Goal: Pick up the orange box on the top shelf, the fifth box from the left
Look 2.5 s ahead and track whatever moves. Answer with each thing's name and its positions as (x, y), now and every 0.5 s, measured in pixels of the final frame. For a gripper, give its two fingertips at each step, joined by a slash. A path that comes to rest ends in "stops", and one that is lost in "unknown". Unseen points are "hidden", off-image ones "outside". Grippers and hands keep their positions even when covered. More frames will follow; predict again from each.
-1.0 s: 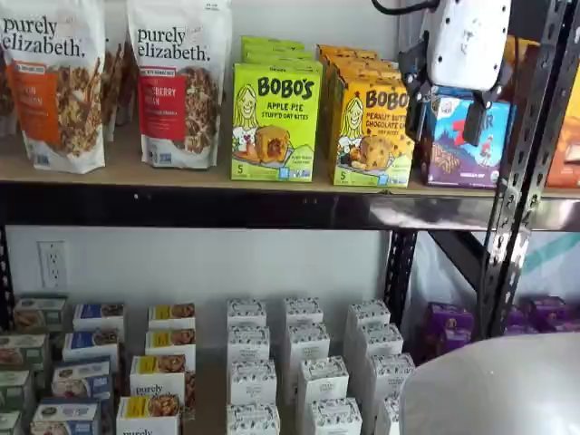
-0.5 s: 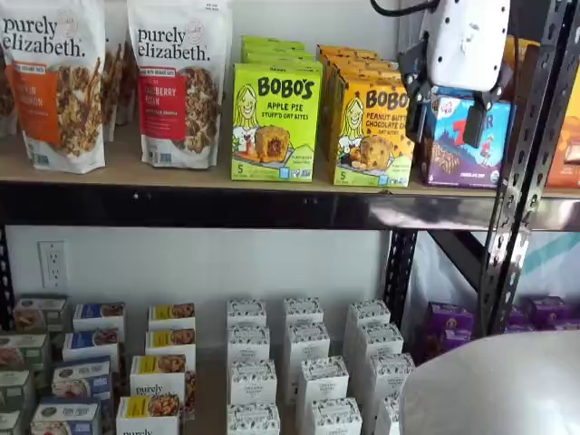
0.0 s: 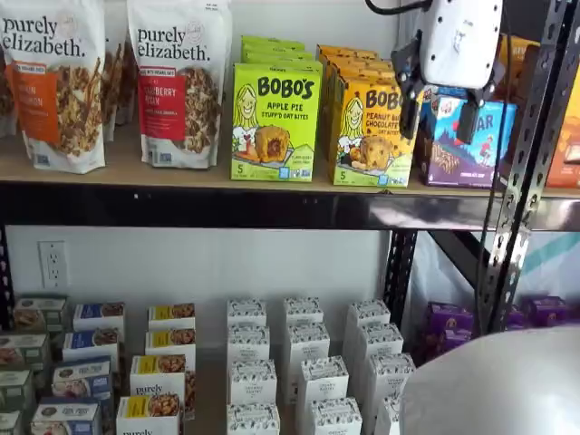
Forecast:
robot gripper: (408, 137)/(465, 142) (389, 121)/(446, 124) (371, 100)/(423, 108) (373, 94)/(426, 101) (370, 91)/(421, 99) (368, 92)/(417, 101)

